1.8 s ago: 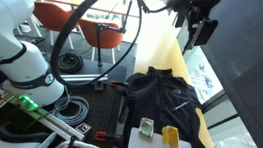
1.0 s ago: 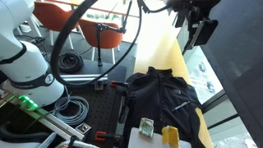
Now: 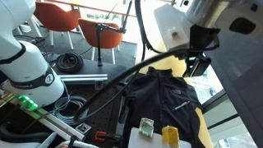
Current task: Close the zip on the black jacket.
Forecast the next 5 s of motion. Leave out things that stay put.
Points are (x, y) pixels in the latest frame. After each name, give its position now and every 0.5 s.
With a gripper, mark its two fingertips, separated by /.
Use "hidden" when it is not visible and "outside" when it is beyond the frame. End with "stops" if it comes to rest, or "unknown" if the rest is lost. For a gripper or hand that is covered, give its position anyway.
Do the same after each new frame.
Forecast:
gripper: (185, 76)/(176, 57) (180, 95)/(172, 77) (172, 102)/(165, 87) (164, 111)/(159, 95) (164, 123)/(159, 106) (168, 122)/(163, 105) (161, 116)/(156, 101) (160, 116)/(154, 101) (159, 117)/(154, 103) (159, 121)/(154, 106) (158, 122)/(153, 108)

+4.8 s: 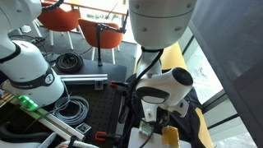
gripper: (158, 121)/(153, 106) (158, 121)/(155, 112) (161, 121)/(158, 113) (161, 120)/(159, 114) (161, 117)/(160, 116) (163, 113)/(163, 112) (163, 105)/(163, 104) (161, 93)/(161, 92) (158, 82)/(158, 81) (158, 72)/(158, 71) (156, 72)/(155, 71)

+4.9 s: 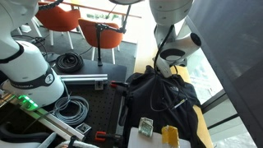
gripper: (156, 72)/(156, 71) (156, 68)/(155, 68) (156, 66)/(155, 65) (158, 65)/(152, 59) (160, 79)/(152, 70) (165, 107)/(156, 93) (184, 122)/(175, 100) (195, 100)/(186, 79) (193, 88)/(185, 68) stops

